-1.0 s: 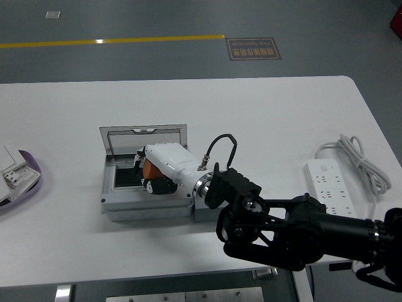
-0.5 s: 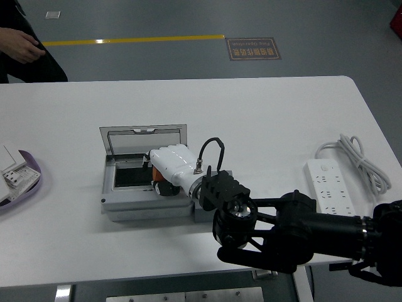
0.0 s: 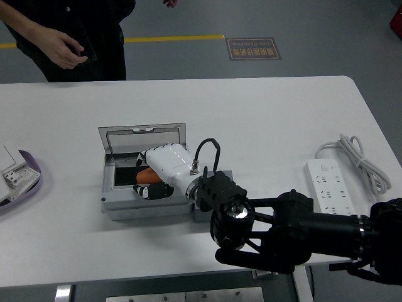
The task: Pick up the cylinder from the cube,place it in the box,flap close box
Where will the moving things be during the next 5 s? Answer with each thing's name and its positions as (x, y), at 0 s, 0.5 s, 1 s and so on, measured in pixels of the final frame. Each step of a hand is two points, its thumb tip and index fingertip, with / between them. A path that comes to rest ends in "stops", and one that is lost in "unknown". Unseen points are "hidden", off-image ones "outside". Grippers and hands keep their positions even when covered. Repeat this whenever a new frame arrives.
transparent hinged box lid: (143, 138) (143, 138) (143, 139) (144, 145) (146, 166) (146, 170) stops
white and black robot hand: (134, 187)/(138, 166) (122, 174)/(127, 147) (130, 126)/(135, 101) (136, 151)/(141, 129) (138, 187)/(143, 162) (175, 149)/(177, 133) (232, 113)/(234, 100) (245, 118)/(246, 103) (246, 130)/(251, 111) (231, 140)/(237, 117) (206, 155)/(209, 130)
human hand on the left: (83, 50)/(87, 59) (109, 112)/(98, 138) (123, 125)/(103, 158) (122, 123)/(100, 156) (114, 118)/(86, 146) (55, 53)/(46, 76) outside outside outside outside outside
human hand on the right: (165, 3)/(173, 7) (173, 80)/(183, 96) (170, 124)/(190, 155) (175, 125)/(192, 153) (180, 127)/(200, 147) (152, 84)/(159, 86) outside outside outside outside outside

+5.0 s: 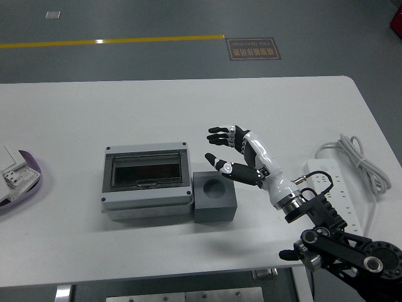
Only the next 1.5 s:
white and black robot hand: (206, 155)/(209, 130) (199, 154)/(200, 131) (214, 145)/(216, 123) (228, 141)/(229, 123)

